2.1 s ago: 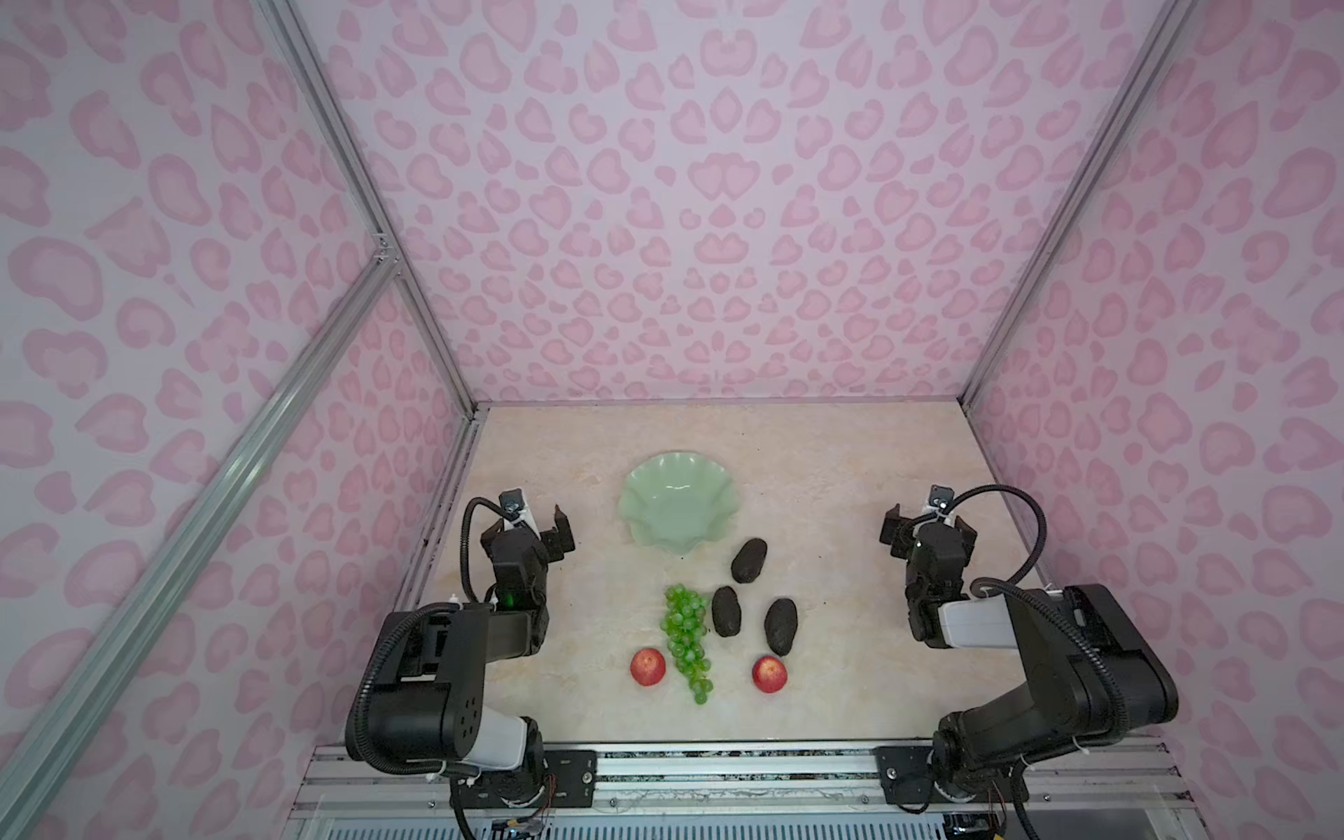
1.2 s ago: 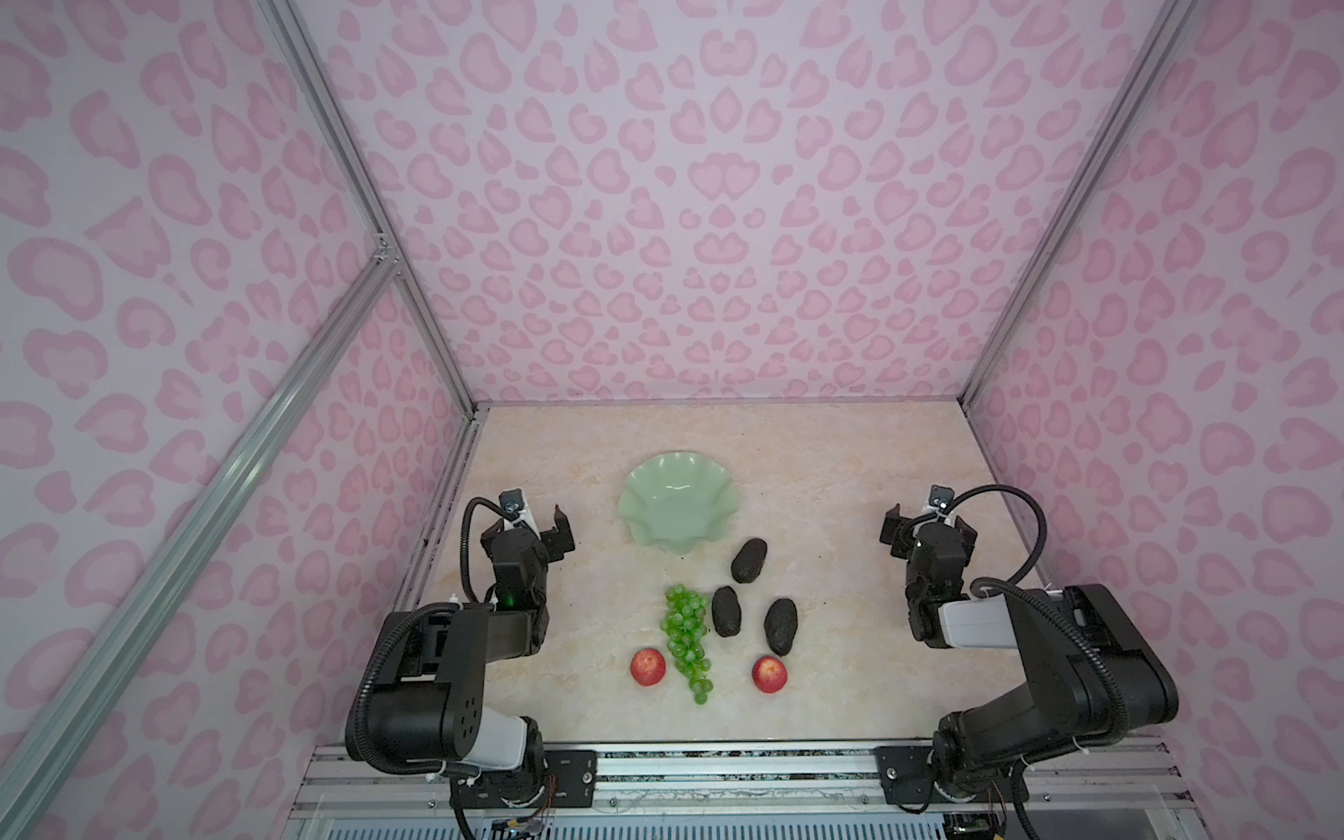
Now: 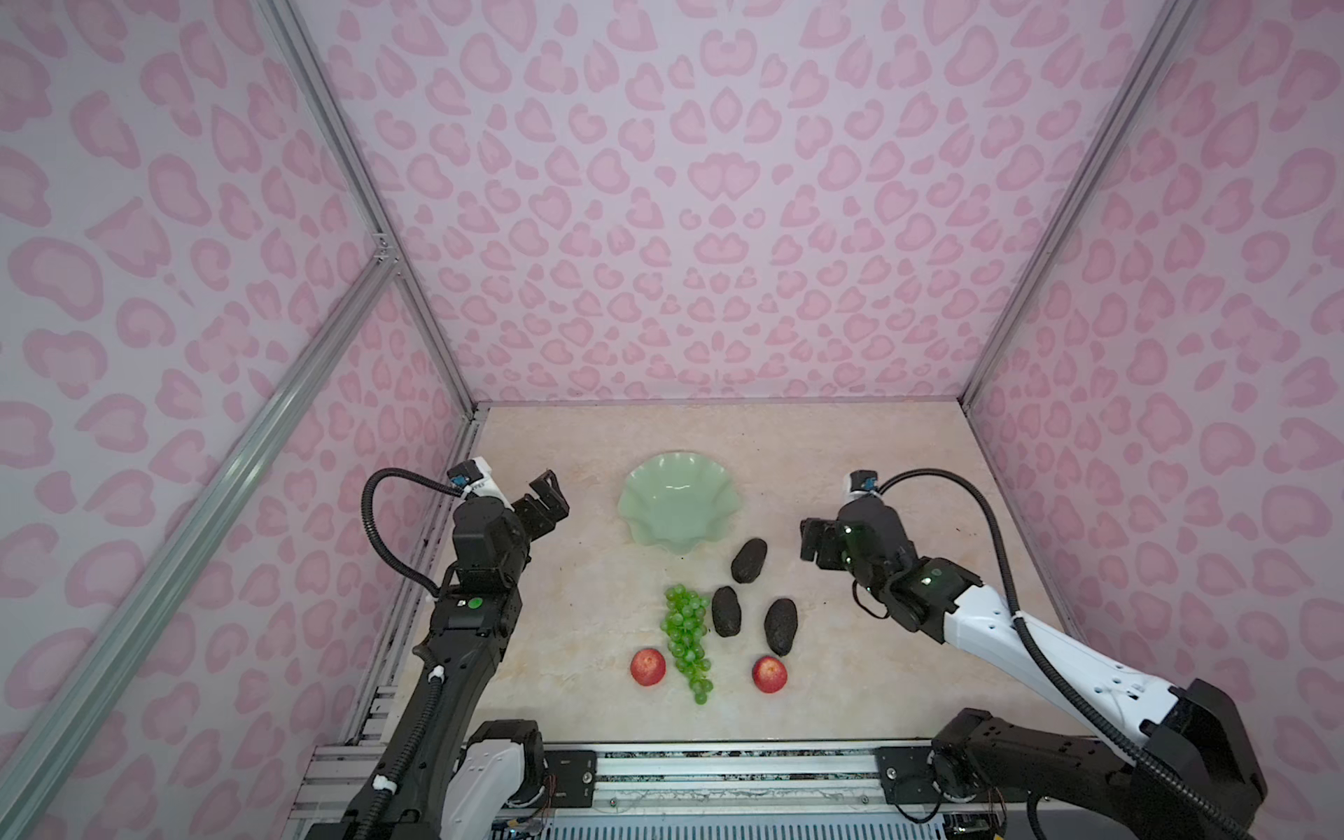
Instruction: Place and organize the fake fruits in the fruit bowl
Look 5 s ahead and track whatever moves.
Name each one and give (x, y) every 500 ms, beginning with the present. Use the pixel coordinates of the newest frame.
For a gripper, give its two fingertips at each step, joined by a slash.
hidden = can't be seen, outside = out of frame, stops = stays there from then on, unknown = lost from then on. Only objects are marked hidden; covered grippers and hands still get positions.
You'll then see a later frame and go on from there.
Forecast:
dark avocado: (781, 624) (781, 623) (768, 603) (693, 509) (676, 516) stops
robot's left gripper: (505, 500)/(552, 474) (518, 518)/(563, 493) (517, 521)/(563, 497) (527, 542)/(573, 522) (548, 588)/(590, 566) (583, 611)/(623, 595) (613, 651)/(658, 644) (622, 665)/(667, 665) (626, 657)/(655, 657) (624, 606)/(653, 606) (631, 511)/(659, 512)
robot's right gripper: (803, 524)/(855, 528) (762, 604)/(807, 608) (767, 586)/(791, 589) (679, 487)/(703, 482) (661, 509)/(682, 502) (652, 475)/(695, 465) (715, 484)/(766, 479) (736, 491)/(787, 491) (746, 494)/(797, 495) (756, 498)/(807, 500) (771, 511)/(822, 513)

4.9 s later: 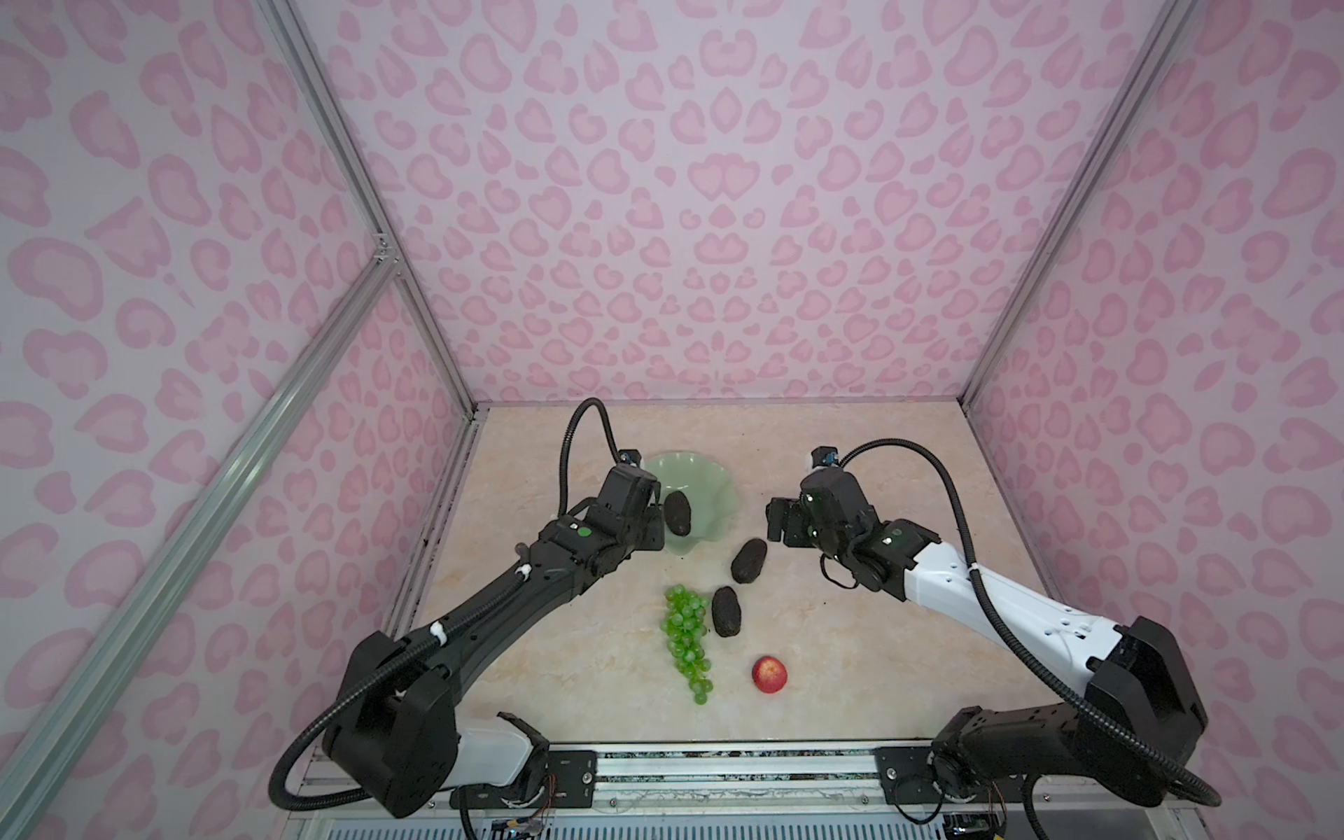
red apple: (769, 674) (769, 674) (769, 674) hidden hidden hidden hidden (710, 508) stops
robot's left gripper: (630, 517)/(660, 517) (635, 505)/(667, 505) (620, 476)/(661, 474) (544, 518)/(601, 505) (536, 544)/(593, 528) (535, 552)/(591, 536) (552, 564)/(604, 551) (593, 580)/(636, 575) (672, 588)/(707, 594) (714, 608)/(747, 618) (715, 609)/(750, 621)
robot's right gripper: (768, 509)/(818, 511) (780, 513)/(831, 517) (756, 560)/(806, 555) (747, 669)/(796, 659) (747, 663)/(771, 659) (698, 527)/(720, 525) (697, 505)/(720, 501) (690, 498)/(725, 494) (794, 495)/(843, 503) (848, 512)/(897, 530) (852, 510)/(901, 529)

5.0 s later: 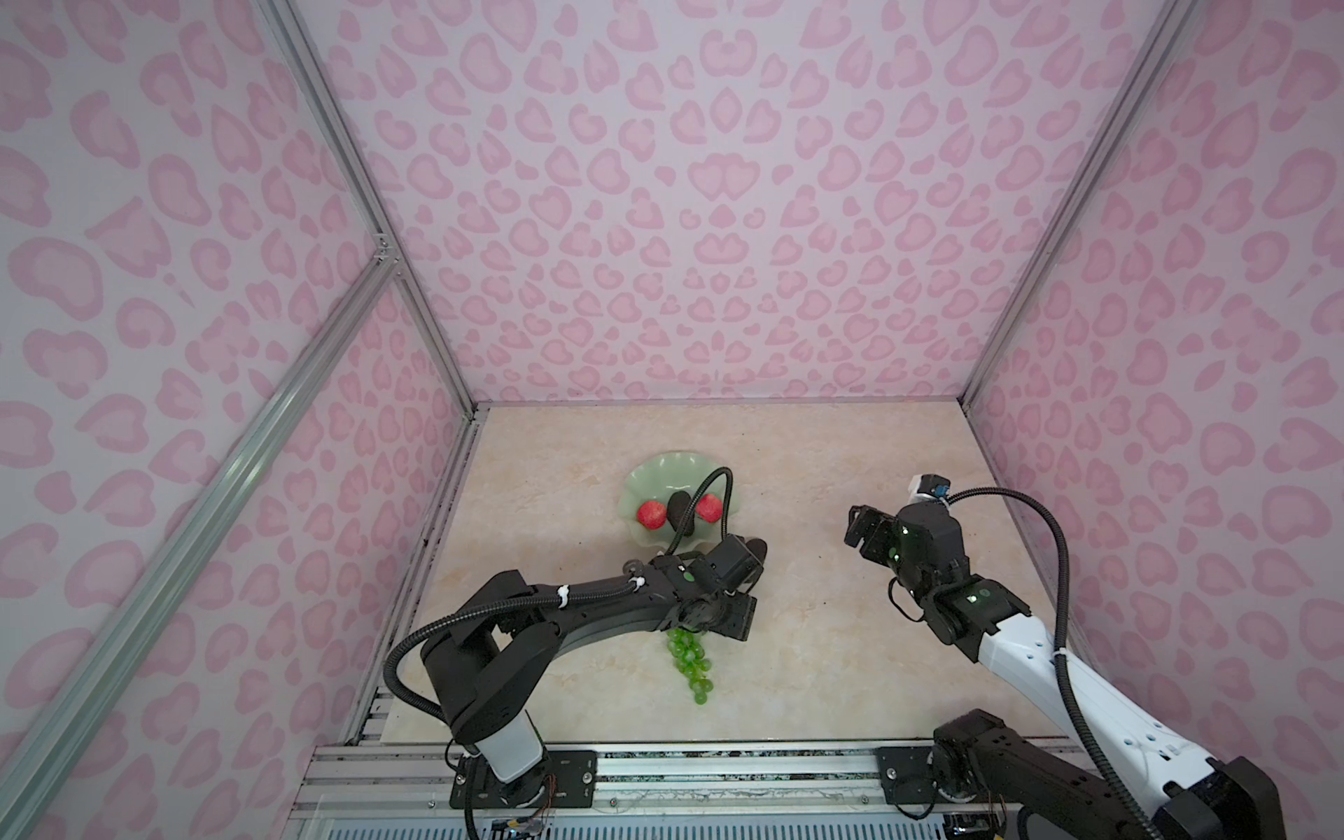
dark avocado: (748, 561) (748, 561) (748, 561) (748, 561) (748, 561) (748, 561) (748, 561) (757, 557) hidden hidden (699, 514)
robot's left gripper: (715, 610)/(750, 621) (721, 593)/(745, 601) (657, 523)/(682, 526) (654, 519)/(679, 520) (653, 509)/(688, 511) (597, 485)/(646, 483) (554, 538)/(613, 528) (545, 541)/(603, 529) (544, 548)/(602, 537) (551, 547)/(609, 540) (557, 549)/(614, 545)
robot's right gripper: (852, 510)/(900, 529) (856, 510)/(904, 530) (846, 508)/(892, 527) (843, 507)/(890, 525) (838, 505)/(884, 523) (768, 537)/(811, 546) (730, 547)/(764, 557) (746, 558)/(762, 563) (723, 508)/(744, 510) (681, 490)/(703, 490) (684, 504)/(724, 504)

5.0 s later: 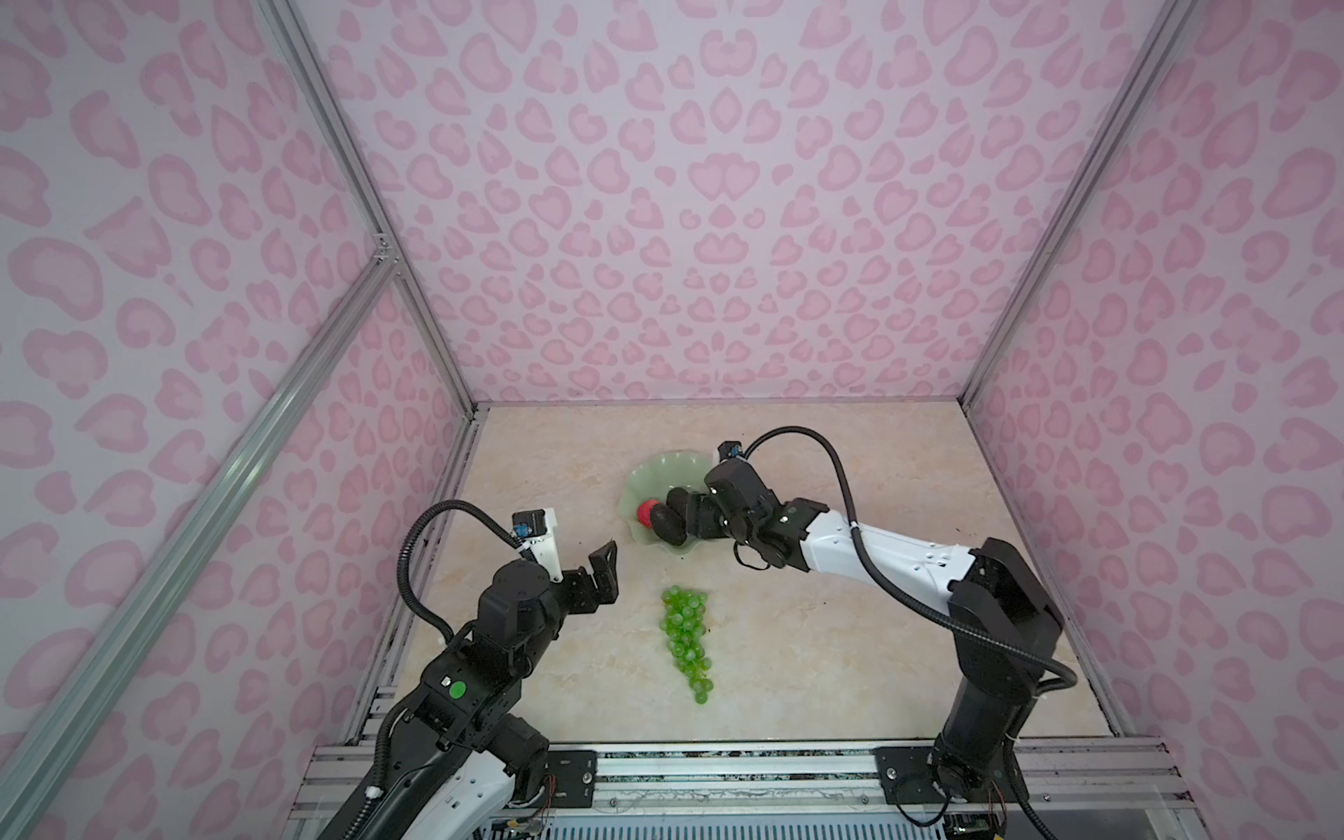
green grape bunch: (687, 638) (685, 638) (681, 640) (672, 605) (685, 594) (685, 598) (685, 598) (697, 606) (727, 563) (743, 504) (731, 477)
robot's right gripper: (684, 509)/(726, 508) (660, 615)/(702, 604) (655, 616)/(684, 610) (670, 594)/(684, 591) (681, 522)/(702, 518) (678, 582)/(724, 588) (680, 570)/(721, 586) (707, 578)/(718, 583) (729, 547)/(738, 548) (745, 481)/(754, 480) (730, 455)/(737, 453)

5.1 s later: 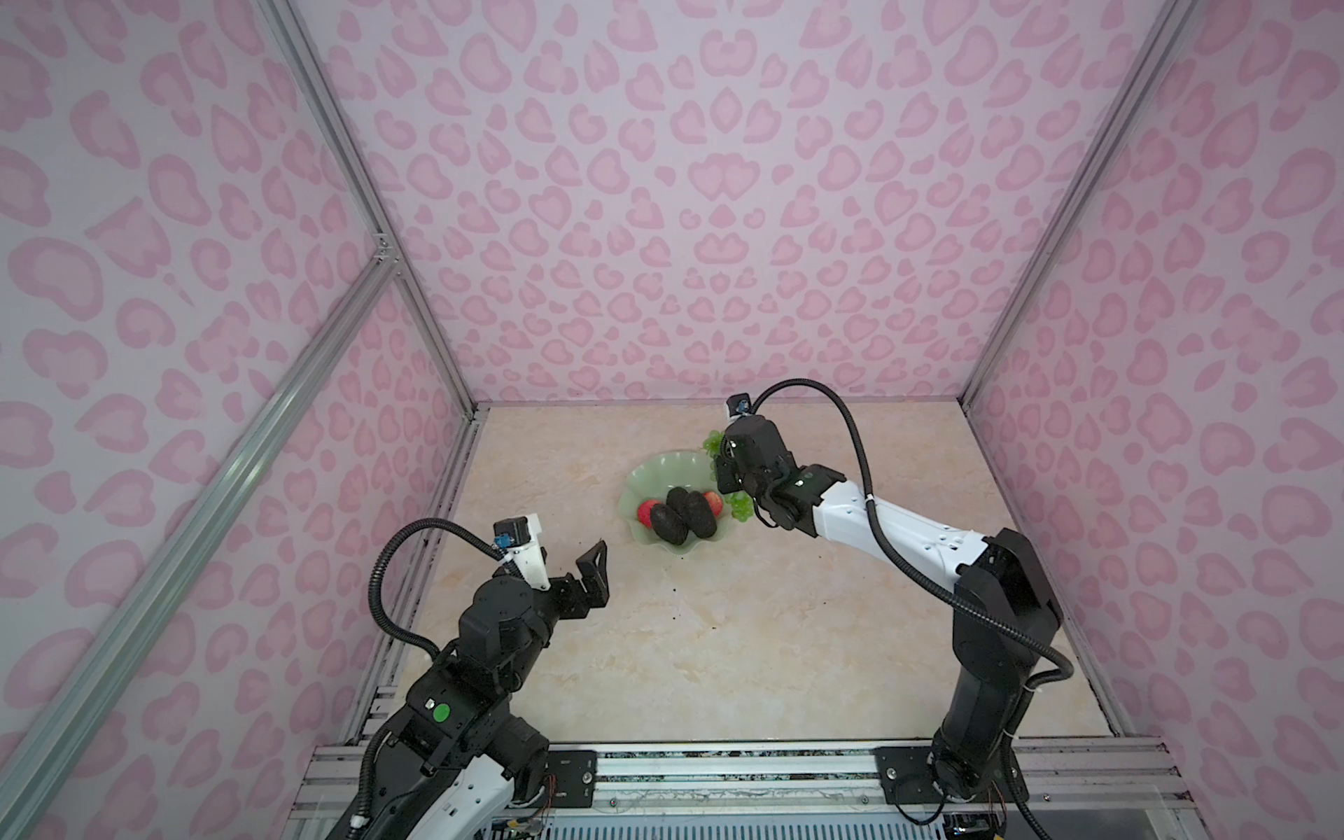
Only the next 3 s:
green grape bunch: (729, 475) (701, 464) (685, 477) stops
robot's left gripper: (546, 549)/(604, 544) (550, 550)/(607, 545) (550, 550)/(607, 545) (560, 533)/(616, 528) (508, 532)/(565, 516) (497, 530)/(551, 515) (498, 522)/(550, 509)
robot's right gripper: (726, 451)/(734, 450) (689, 447)/(696, 443) (654, 492)/(682, 469) (706, 471)/(753, 447) (886, 503)/(948, 509) (886, 519)/(942, 524) (881, 514)/(936, 517)

